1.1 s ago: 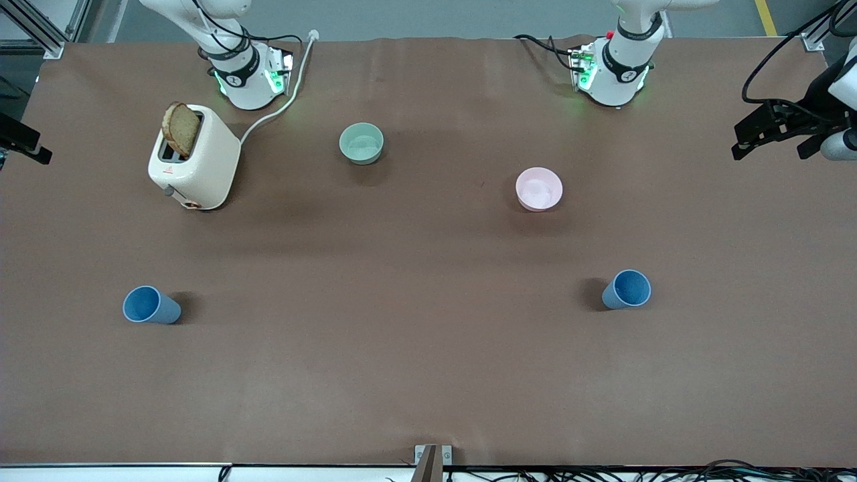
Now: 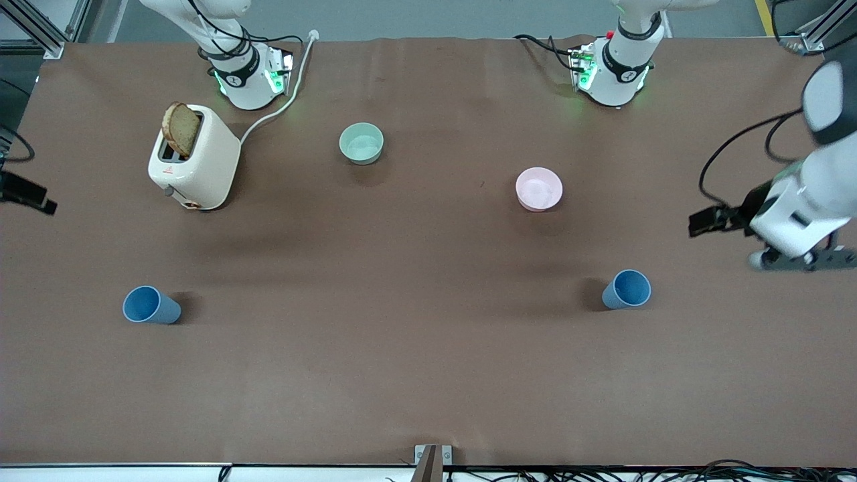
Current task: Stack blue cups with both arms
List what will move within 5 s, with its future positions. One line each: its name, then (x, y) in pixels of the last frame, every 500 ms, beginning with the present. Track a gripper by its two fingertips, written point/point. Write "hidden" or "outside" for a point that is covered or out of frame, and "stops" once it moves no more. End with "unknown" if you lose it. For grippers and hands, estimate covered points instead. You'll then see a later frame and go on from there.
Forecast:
blue cup: (150, 305) (150, 305) (150, 305) (150, 305) (149, 304) (153, 300) (188, 270) (228, 241) (329, 230) (395, 230) (410, 232)
blue cup: (627, 289) (627, 289) (627, 289) (561, 278) (493, 266) (432, 255) (421, 252) (410, 249) stops
robot's left gripper: (693, 232)/(743, 231) (646, 284)/(686, 283) (633, 289)/(658, 288) (632, 291)/(635, 291) (530, 276)/(532, 275) (440, 249)/(442, 249) (423, 249)/(426, 248) (442, 260)/(468, 254) (562, 257)/(612, 243) (682, 204)/(744, 195) (722, 167)/(783, 167)
robot's right gripper: outside/(52, 210) (37, 272)/(82, 275) (89, 297)/(126, 301) (112, 306)/(142, 307) (133, 308)/(137, 308) (125, 300)/(127, 300) (121, 263)/(123, 264) (210, 239)/(213, 239) (308, 227)/(311, 227) (382, 228)/(384, 228) (391, 232)/(393, 232)

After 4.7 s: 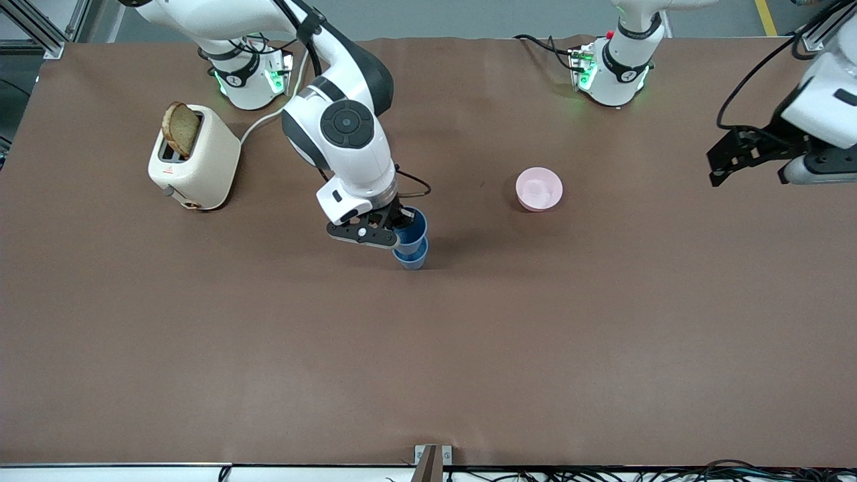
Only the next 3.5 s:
robot's left gripper: (716, 181)/(779, 179) (720, 156)/(779, 156) stops
robot's right gripper: (387, 229)/(390, 229) (389, 232)/(391, 233) (387, 234)/(397, 235) (338, 246)/(377, 253) (181, 236)/(229, 246) (45, 170)/(99, 177) outside/(57, 157) (1, 147)/(60, 151)

